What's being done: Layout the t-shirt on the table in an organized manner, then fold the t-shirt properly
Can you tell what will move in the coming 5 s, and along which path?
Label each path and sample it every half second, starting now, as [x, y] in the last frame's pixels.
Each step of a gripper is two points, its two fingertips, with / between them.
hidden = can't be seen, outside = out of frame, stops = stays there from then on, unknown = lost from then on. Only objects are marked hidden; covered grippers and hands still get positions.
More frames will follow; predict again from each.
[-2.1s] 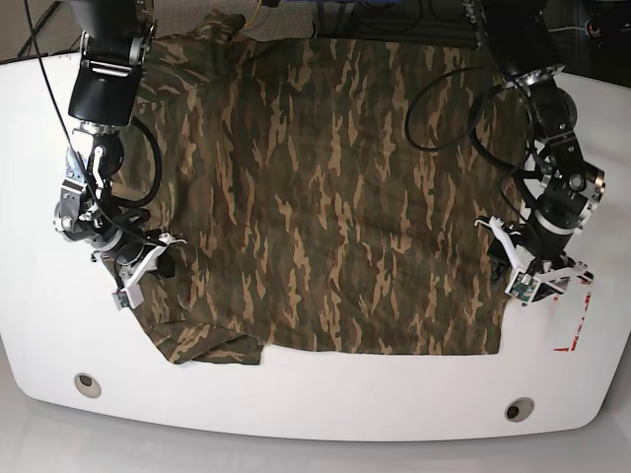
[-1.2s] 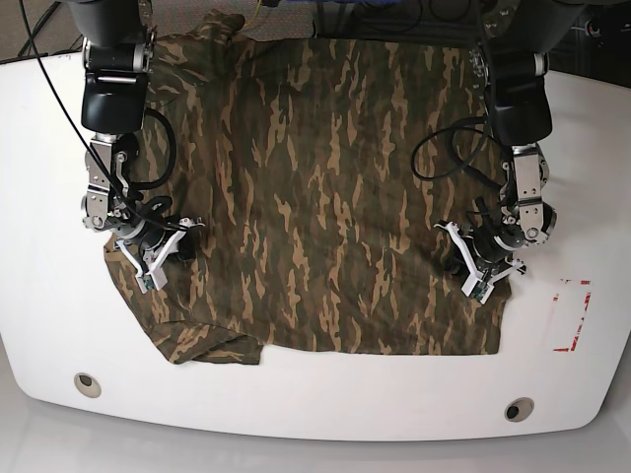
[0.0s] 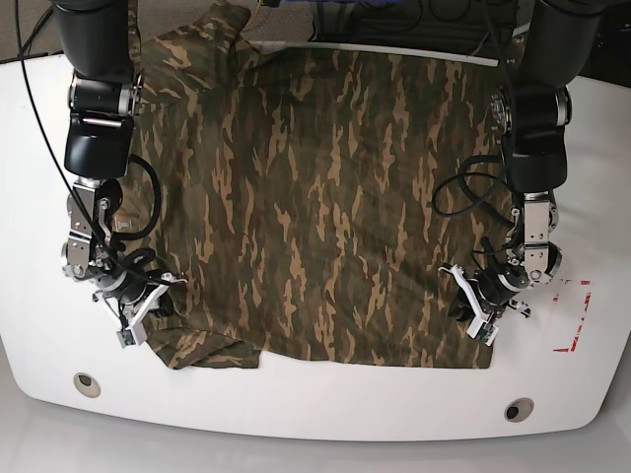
camouflage t-shirt: [308, 200] [308, 200] [308, 200] [306, 204] [303, 214] [302, 220] stops
robot's left gripper: [456, 322]/[453, 320] [472, 302]/[468, 299] [464, 249]/[460, 246] [453, 248]/[449, 246] [457, 270]/[454, 268] [462, 280]/[458, 278] [480, 275]/[476, 272] [502, 268]/[470, 247] [535, 268]/[498, 249] [543, 228]/[506, 208] [544, 218]/[507, 198]
robot's right gripper: [169, 312]/[168, 312] [161, 270]/[160, 270] [174, 222]/[173, 222] [179, 232]/[178, 232] [169, 251]/[168, 251] [167, 264]/[166, 264] [162, 284]/[161, 284] [152, 247]/[123, 250] [145, 179]/[113, 178] [130, 129]/[101, 122] [120, 99]/[95, 88]

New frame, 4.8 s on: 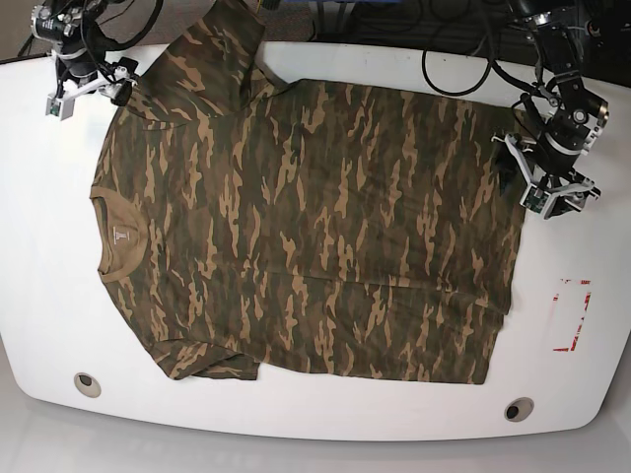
robot's left gripper: [543, 220]/[507, 199] [544, 219]/[507, 199] [543, 218]/[507, 198] [544, 218]/[507, 198] [561, 203]/[524, 185] [596, 175]/[558, 163] [585, 155]/[548, 145] [571, 150]/[534, 140] [564, 137]/[528, 129] [536, 141]/[501, 132] [529, 140]/[508, 134]
robot's right gripper: [119, 106]/[93, 95] [131, 89]/[106, 77] [160, 82]/[133, 72] [168, 91]/[144, 81] [172, 89]/[171, 89] [174, 92]/[174, 92] stops

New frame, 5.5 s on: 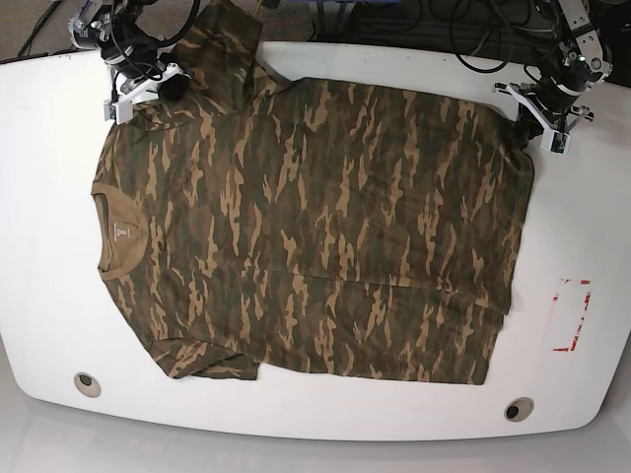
camouflage t-shirt: [304, 220] [304, 220] [301, 220] [296, 226] [293, 243] [292, 262] [291, 272] [290, 274] [290, 278] [288, 281] [287, 283]
robot's left gripper: [520, 137]/[518, 137] [522, 136]/[520, 135] [502, 152]/[500, 151] [505, 190]/[502, 188] [514, 225]/[511, 224] [510, 252]/[508, 251] [502, 268]/[500, 267] [479, 277]/[477, 275] [488, 302]/[486, 301] [500, 306]/[498, 305] [501, 307]/[499, 306]
robot's right gripper: [174, 95]/[173, 95] [169, 92]/[168, 92] [157, 113]/[156, 113] [144, 140]/[144, 140] [138, 180]/[137, 180] [126, 205]/[126, 205] [126, 223]/[125, 223] [132, 244]/[131, 244] [126, 255]/[125, 255] [117, 263]/[117, 262] [117, 266]/[116, 265]

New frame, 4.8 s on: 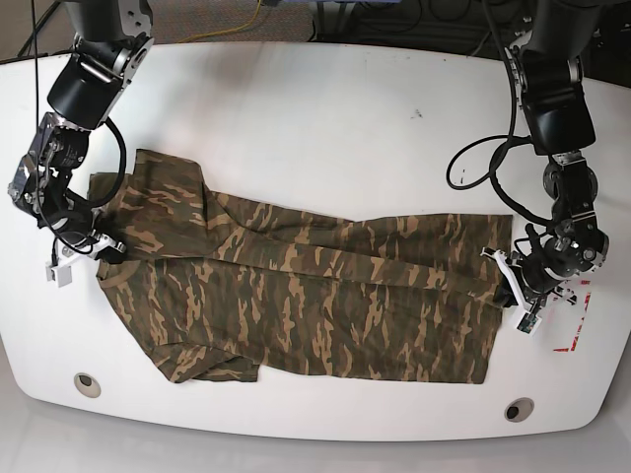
robot's left gripper: [500, 306]/[498, 305] [497, 307]/[489, 302] [512, 304]/[480, 286] [514, 308]/[481, 283] [505, 289]/[472, 261] [515, 278]/[482, 251] [515, 277]/[481, 250] [515, 274]/[481, 247] [515, 274]/[481, 247] [515, 273]/[482, 246] [513, 265]/[480, 237]
robot's right gripper: [119, 263]/[118, 262] [127, 263]/[114, 256] [133, 247]/[96, 234] [141, 207]/[107, 193] [144, 186]/[112, 170] [161, 182]/[130, 166] [174, 181]/[154, 171] [166, 170]/[165, 170] [160, 229]/[160, 228] [199, 284]/[199, 283] [209, 318]/[209, 318]

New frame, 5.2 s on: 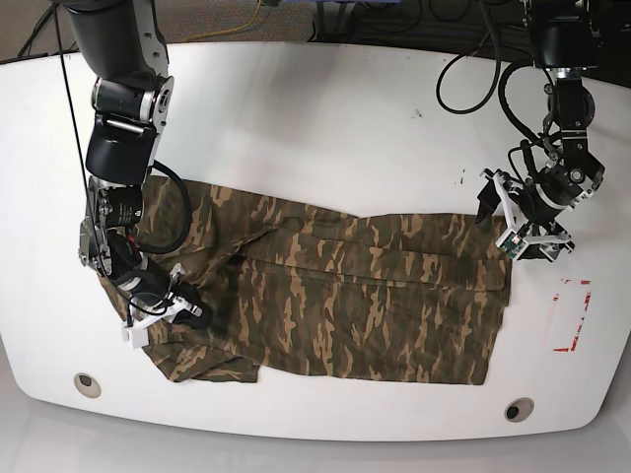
robot's left gripper: [512, 259]/[479, 231] [511, 255]/[479, 228] [511, 256]/[479, 228] [511, 258]/[479, 230] [512, 257]/[479, 230] [511, 257]/[479, 230] [511, 251]/[478, 224] [511, 257]/[479, 229] [510, 281]/[476, 250] [513, 273]/[478, 243] [515, 272]/[480, 243]
robot's right gripper: [206, 325]/[206, 325] [205, 347]/[195, 340] [191, 346]/[155, 328] [185, 285]/[143, 282] [169, 271]/[169, 271] [201, 265]/[200, 266] [234, 296]/[233, 297] [253, 354]/[253, 354] [167, 319]/[157, 320] [112, 255]/[76, 246] [96, 226]/[67, 212]

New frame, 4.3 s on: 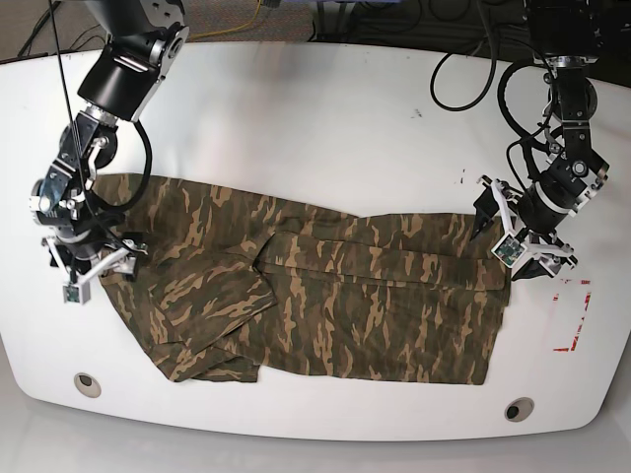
robot's left gripper: [510, 279]/[476, 248] [514, 272]/[478, 243] [515, 271]/[480, 242] [515, 271]/[479, 242] [514, 264]/[479, 236] [538, 263]/[502, 239] [556, 256]/[506, 233] [549, 264]/[501, 248] [518, 254]/[477, 241] [513, 251]/[480, 241] [507, 239]/[505, 238]
robot's right gripper: [132, 282]/[96, 277] [100, 236]/[69, 223] [95, 215]/[67, 201] [108, 202]/[80, 188] [118, 205]/[95, 194] [116, 198]/[114, 197] stops

